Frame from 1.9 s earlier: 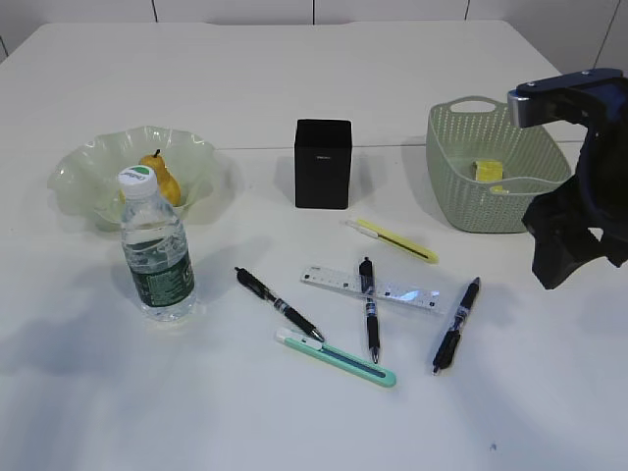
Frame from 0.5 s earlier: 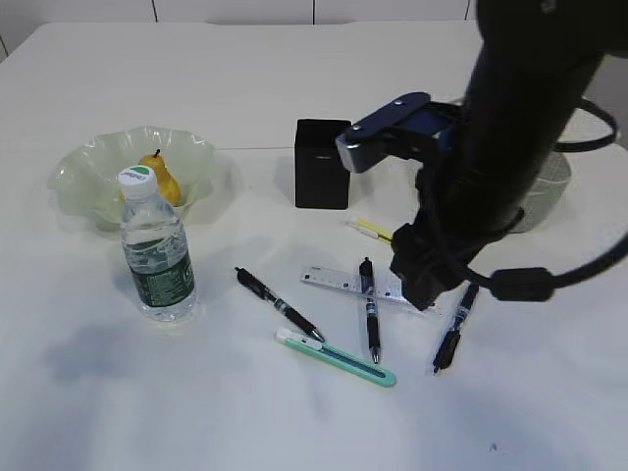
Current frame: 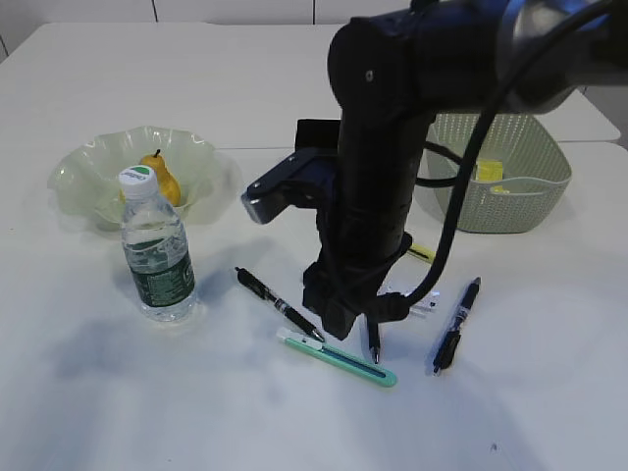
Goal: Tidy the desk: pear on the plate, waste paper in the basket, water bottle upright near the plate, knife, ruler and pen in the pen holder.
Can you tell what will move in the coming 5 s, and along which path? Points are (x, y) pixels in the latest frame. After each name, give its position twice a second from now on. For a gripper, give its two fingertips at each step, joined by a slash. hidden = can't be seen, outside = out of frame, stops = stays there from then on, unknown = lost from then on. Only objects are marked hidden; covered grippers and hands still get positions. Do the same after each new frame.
robot's right gripper: (337, 328)/(362, 293) (319, 360)/(341, 324) (314, 345)/(335, 309) (319, 359)/(339, 322) (321, 366)/(341, 330) (323, 364)/(339, 334) (326, 360)/(338, 338) (329, 360)/(337, 346) (328, 351)/(336, 339) (328, 359)/(341, 338) (326, 368)/(341, 344)

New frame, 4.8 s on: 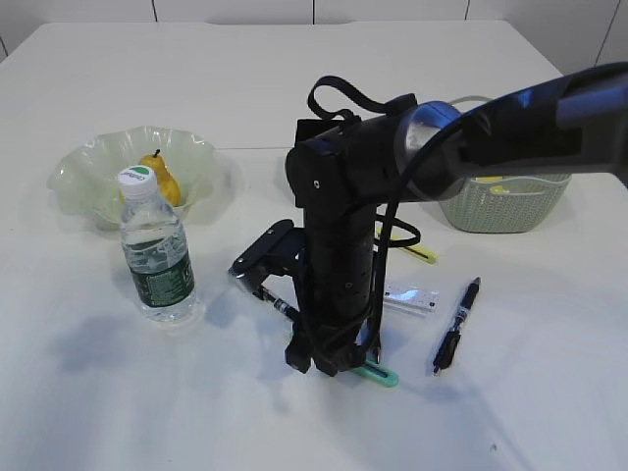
green utility knife: (339, 357) (339, 357) (339, 360) (343, 352) (359, 282) (392, 191) (385, 112) (353, 85) (336, 75) (331, 83) (333, 95)
robot's right gripper: (328, 369)/(342, 346) (326, 370)/(341, 347) (331, 364)/(337, 354) (333, 360)/(339, 351) (335, 297)/(341, 287) (401, 190)/(410, 182) (379, 113)/(388, 105) (348, 90)/(357, 84) (333, 83)/(342, 79) (327, 77)/(336, 75) (333, 100)/(343, 99)

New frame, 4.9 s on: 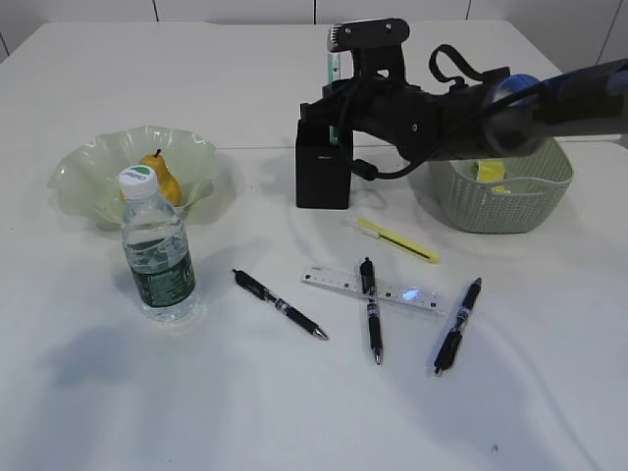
green utility knife: (335, 90) (326, 117) (318, 143) (315, 154) stops
robot's right gripper: (334, 96)/(343, 94) (326, 102)/(349, 98) (327, 94)/(351, 88) (375, 130)/(400, 118) (412, 159)/(437, 145) (431, 146)/(453, 127) (392, 180)/(410, 163) (373, 220)/(387, 204) (386, 229)/(399, 213) stops

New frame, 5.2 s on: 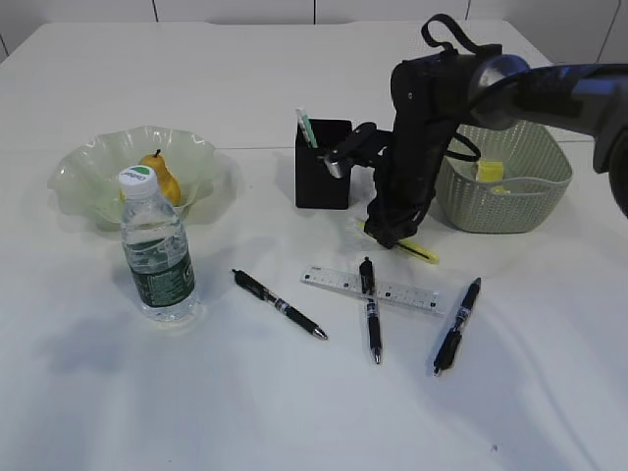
yellow utility knife: (392, 240) (394, 238) (392, 227) (374, 156) (341, 75) (327, 71) (322, 96) (320, 127) (323, 157) stops
robot's right gripper: (388, 241)/(401, 225) (391, 240)/(397, 231) (387, 227)/(389, 225) (373, 158)/(375, 156) (340, 73)/(343, 71) (323, 59)/(326, 58) (322, 104)/(324, 103) (320, 118)/(326, 117) (307, 110)/(330, 109) (309, 60)/(335, 54) (372, 41)/(401, 32)

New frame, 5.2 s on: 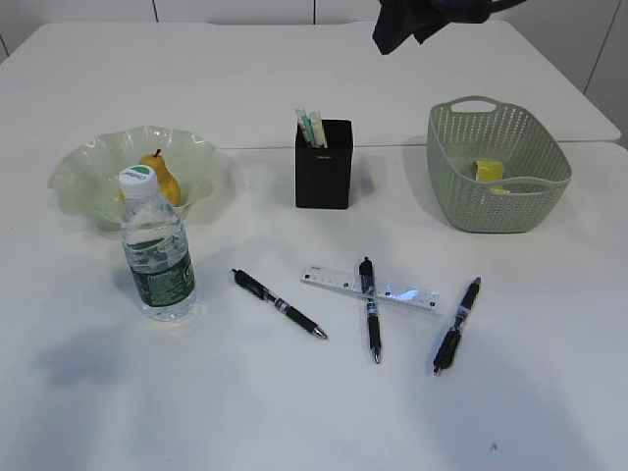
robot's right gripper: (384, 44)/(413, 34) (380, 80)/(407, 65) (348, 182)/(361, 161) (342, 238)/(347, 216) (335, 275)/(342, 252) (343, 270)/(352, 248) (340, 271)/(350, 249) (339, 279)/(348, 257) (339, 288)/(348, 265) (340, 290)/(349, 267) (341, 287)/(348, 270)

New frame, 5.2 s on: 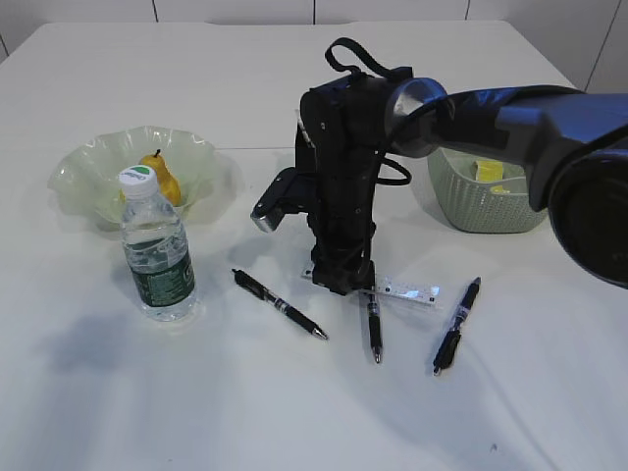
clear plastic ruler: (371, 287) (365, 240) (360, 189) (371, 108) (368, 56) (342, 63) (325, 81) (318, 104) (315, 150) stops
robot's right gripper: (341, 287)/(348, 270) (337, 259)/(344, 241) (326, 186)/(336, 169) (336, 97)/(352, 85) (343, 33)/(359, 28) (330, 38)/(346, 33) (315, 49)/(330, 44) (310, 67)/(324, 63) (307, 69)/(329, 65) (319, 67)/(343, 66) outside

